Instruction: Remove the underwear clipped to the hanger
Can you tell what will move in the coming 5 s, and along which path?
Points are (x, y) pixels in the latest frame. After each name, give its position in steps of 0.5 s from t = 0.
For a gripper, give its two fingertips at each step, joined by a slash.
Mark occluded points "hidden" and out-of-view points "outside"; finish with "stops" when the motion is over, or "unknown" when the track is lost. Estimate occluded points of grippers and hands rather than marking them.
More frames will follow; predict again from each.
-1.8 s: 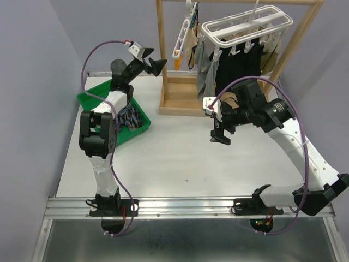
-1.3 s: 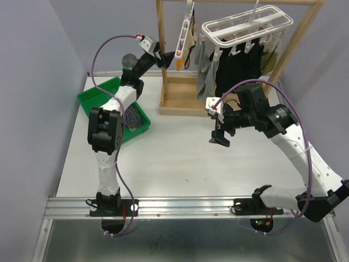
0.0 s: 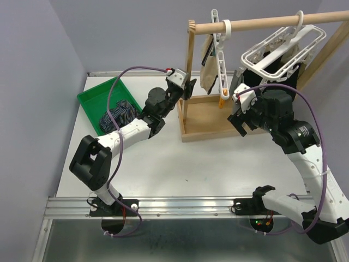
wooden rack: (260, 75) (262, 82) (262, 82) (262, 82) (262, 82) (261, 80) (256, 72) (249, 68) (246, 67) (245, 68) (244, 73)
straight white hanger with coloured clips: (220, 54) (222, 61) (221, 60) (221, 60) (221, 60) (221, 58) (220, 51) (219, 47) (220, 47) (223, 50) (235, 61)
rectangular white clip hanger: (282, 54) (284, 61) (284, 60) (283, 61) (283, 61) (283, 59) (276, 47) (269, 39) (270, 37) (273, 38) (277, 41)
beige underwear with dark trim: (209, 64) (216, 73) (208, 72) (208, 71) (210, 71) (210, 70) (208, 64) (205, 62) (205, 64) (207, 69) (210, 77)
grey underwear: (240, 92) (240, 98) (240, 97) (241, 99) (243, 102) (246, 107) (243, 100) (247, 91) (253, 92) (259, 96) (263, 103)
black underwear: (272, 80) (277, 87) (272, 86) (271, 87) (271, 88) (274, 87) (268, 75) (263, 64) (264, 62) (266, 66) (263, 73)
robot's left gripper: (188, 74)/(197, 79) (186, 73)/(200, 83) (180, 70)/(197, 86) (156, 84)/(174, 95) (144, 86)/(163, 93) (154, 83)/(170, 91) (160, 79)/(175, 89) (163, 70)/(178, 80) (170, 68)/(183, 79) (175, 71)/(186, 84) (192, 82)/(200, 97)
robot's right gripper: (233, 122)/(249, 105) (232, 131)/(246, 114) (230, 152)/(236, 132) (249, 161)/(251, 156) (266, 155)/(266, 155) (272, 142)/(272, 142) (270, 122)/(270, 122) (266, 110)/(266, 110) (266, 108)/(266, 108) (266, 108)/(266, 108) (268, 110)/(268, 110)

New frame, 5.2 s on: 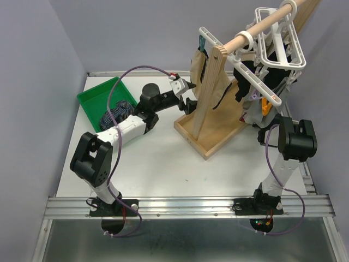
beige underwear with dark trim: (211, 80) (212, 82) (213, 81) (213, 81) (213, 81) (213, 81) (212, 81) (216, 97) (230, 105) (225, 104) (221, 103)
grey underwear: (264, 106) (270, 109) (273, 110) stops
robot's left gripper: (197, 86)/(205, 102) (198, 85)/(207, 101) (172, 58)/(187, 71) (185, 41)/(196, 54) (192, 37)/(201, 53) (200, 35)/(208, 50) (204, 32)/(209, 41) (205, 35)/(209, 40) (198, 36)/(207, 48) (189, 41)/(200, 52) (207, 59)/(214, 69)
robot's right gripper: (268, 113)/(268, 113) (271, 118)/(272, 115) (268, 134)/(276, 121) (258, 140)/(270, 127) (254, 143)/(267, 130) stops

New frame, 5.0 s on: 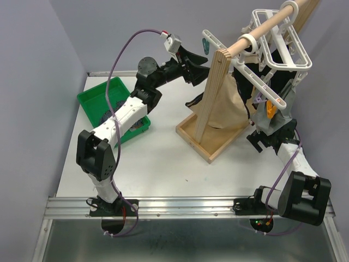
beige underwear with dark trim: (221, 103) (214, 94) (219, 97) (214, 94) (211, 122) (210, 133) stops
grey underwear: (273, 110) (273, 110) (273, 110) (273, 110) (273, 110) (274, 111) (267, 109) (255, 106) (245, 104) (247, 104) (248, 105)
robot's left gripper: (207, 59)/(214, 69) (217, 62)/(223, 71) (221, 58)/(228, 67) (224, 57)/(230, 63) (226, 57)/(229, 60) (204, 57)/(216, 67) (182, 75)/(196, 86) (181, 92)/(194, 101) (186, 106)/(197, 110) (197, 118)/(207, 120) (196, 125)/(207, 129)
robot's right gripper: (252, 142)/(265, 130) (252, 142)/(264, 129) (251, 142)/(264, 129) (251, 142)/(264, 129) (251, 142)/(264, 129) (251, 145)/(264, 132) (253, 157)/(259, 141) (240, 163)/(241, 147) (229, 166)/(230, 149) (227, 161)/(231, 145) (226, 160)/(231, 145)

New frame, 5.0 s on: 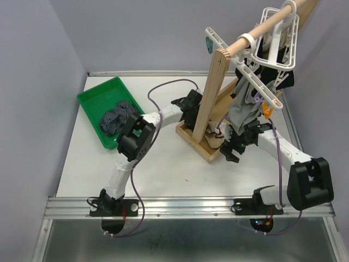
beige underwear with dark trim: (210, 133) (206, 126) (196, 111) (165, 96) (114, 95) (110, 103) (111, 108) (109, 108) stops
robot's left gripper: (196, 125)/(207, 129) (201, 126)/(201, 126) (199, 106)/(199, 106) (159, 86)/(159, 86) (106, 90)/(106, 90) (105, 93)/(105, 93) (100, 98)/(110, 89) (93, 93)/(107, 83) (90, 92)/(108, 85) (96, 99)/(113, 94) (96, 98)/(114, 94)
robot's right gripper: (226, 160)/(231, 145) (225, 160)/(230, 145) (225, 162)/(230, 146) (225, 162)/(230, 146) (225, 162)/(230, 146) (225, 163)/(230, 147) (226, 163)/(230, 147) (227, 162)/(231, 146) (237, 169)/(239, 152) (238, 180)/(237, 163) (226, 199)/(218, 183)

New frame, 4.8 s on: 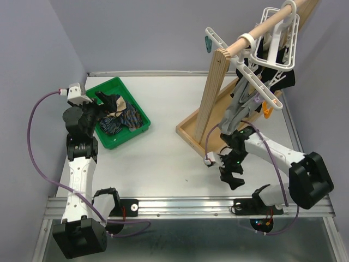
grey underwear: (243, 104) (249, 94) (255, 103) (258, 102) stops
robot's left gripper: (96, 98)/(114, 94) (96, 98)/(114, 94) (101, 96)/(118, 93) (118, 94)/(134, 96) (135, 95)/(150, 101) (134, 96)/(150, 103) (135, 96)/(151, 103) (136, 97)/(152, 105) (142, 100)/(156, 108) (147, 103)/(161, 111) (145, 102)/(159, 110)
robot's right gripper: (231, 190)/(226, 174) (222, 194)/(215, 177) (226, 182)/(221, 162) (240, 174)/(245, 151) (252, 164)/(266, 146) (264, 143)/(285, 130) (271, 157)/(292, 148) (279, 144)/(302, 139) (306, 137)/(332, 138) (299, 116)/(326, 115) (296, 93)/(322, 94)

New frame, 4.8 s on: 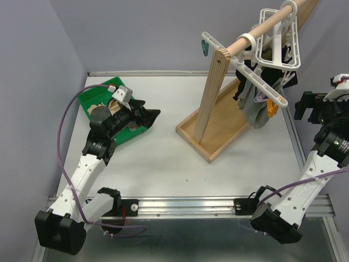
grey underwear: (258, 103) (258, 103) (258, 103) (258, 103) (258, 103) (261, 103) (263, 103) (263, 105) (246, 107) (253, 109) (245, 107)
robot's left gripper: (145, 102)/(160, 110) (144, 102)/(159, 111) (144, 102)/(159, 112) (144, 102)/(159, 112) (145, 103)/(159, 111) (145, 103)/(159, 112) (145, 103)/(159, 112) (145, 103)/(159, 112) (146, 103)/(160, 113) (161, 109)/(174, 121) (185, 115)/(200, 130)
robot's right gripper: (297, 102)/(324, 102) (296, 82)/(319, 83) (297, 75)/(315, 77) (289, 76)/(304, 77) (276, 75)/(291, 77) (282, 71)/(298, 73) (287, 68)/(302, 69) (293, 68)/(299, 68) (288, 70)/(301, 70) (277, 81)/(299, 78) (265, 104)/(287, 100)

